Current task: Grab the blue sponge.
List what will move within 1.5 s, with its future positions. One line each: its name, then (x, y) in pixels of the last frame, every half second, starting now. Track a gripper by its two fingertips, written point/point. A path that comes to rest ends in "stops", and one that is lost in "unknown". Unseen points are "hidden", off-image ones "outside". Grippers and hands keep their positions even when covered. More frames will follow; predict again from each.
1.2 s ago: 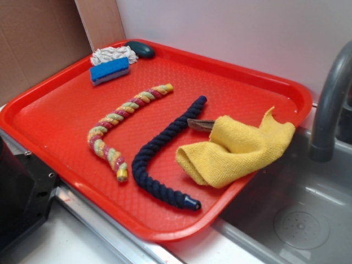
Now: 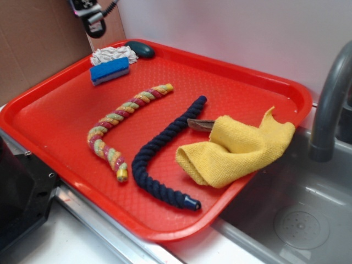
robot's right gripper: (88, 25)/(101, 39) (106, 35)/(117, 55) (109, 63)/(120, 84) (114, 69)/(124, 84)

